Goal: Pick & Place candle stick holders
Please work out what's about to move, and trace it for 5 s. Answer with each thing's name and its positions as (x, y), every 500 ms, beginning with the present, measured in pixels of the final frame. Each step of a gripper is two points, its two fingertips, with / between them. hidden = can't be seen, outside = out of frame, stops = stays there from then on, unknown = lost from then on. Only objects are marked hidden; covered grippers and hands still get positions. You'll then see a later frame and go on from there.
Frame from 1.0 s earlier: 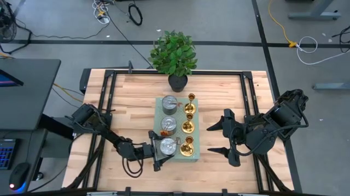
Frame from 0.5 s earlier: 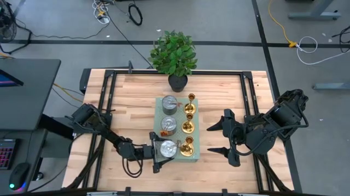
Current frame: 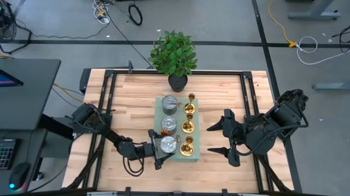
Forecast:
robot's left gripper: (171, 137)/(175, 153) (170, 135)/(174, 151) (171, 136)/(175, 153) (171, 136)/(174, 153) (171, 136)/(174, 153) (169, 134)/(173, 152) (167, 130)/(172, 148) (144, 117)/(156, 132) (130, 102)/(140, 117) (127, 94)/(134, 107) (138, 96)/(144, 108)
robot's right gripper: (208, 149)/(208, 131) (208, 150)/(208, 131) (208, 149)/(208, 131) (208, 149)/(208, 131) (208, 149)/(208, 131) (208, 149)/(208, 131) (208, 149)/(208, 131) (207, 143)/(208, 125) (217, 121)/(225, 107) (215, 118)/(219, 106) (212, 112)/(214, 101)

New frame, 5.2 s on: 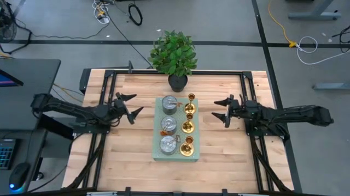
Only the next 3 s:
robot's left gripper: (138, 96)/(144, 107) (140, 103)/(144, 115) (142, 115)/(140, 129) (137, 113)/(133, 127) stops

